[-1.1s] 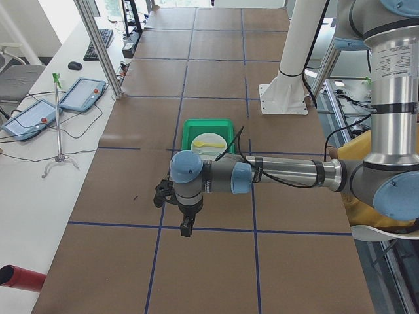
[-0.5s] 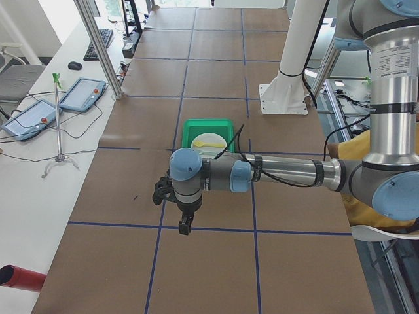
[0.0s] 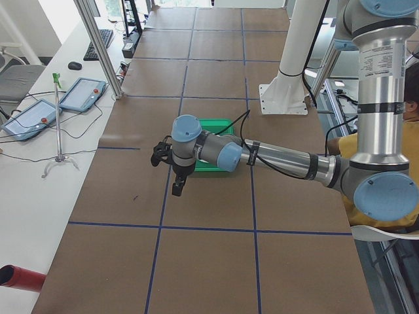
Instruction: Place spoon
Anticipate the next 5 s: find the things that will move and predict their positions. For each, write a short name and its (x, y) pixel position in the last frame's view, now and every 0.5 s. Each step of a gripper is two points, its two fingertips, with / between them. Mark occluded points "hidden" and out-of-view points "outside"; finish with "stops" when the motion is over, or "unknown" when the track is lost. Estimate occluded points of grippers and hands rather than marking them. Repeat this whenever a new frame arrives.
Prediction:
yellow plastic spoon: hidden hidden hidden (208, 145) (208, 145) (208, 145) (208, 141) (209, 133) (209, 126) hidden hidden
black robot gripper: (176, 196)/(177, 194) (185, 179)/(186, 176) (195, 161)/(196, 158) (203, 148)/(203, 145) (206, 148)/(207, 145) (207, 148)/(207, 145) (208, 143)/(208, 141) (208, 135)/(208, 133) (208, 128)/(208, 126) (194, 142)/(195, 140) (181, 157)/(181, 154)

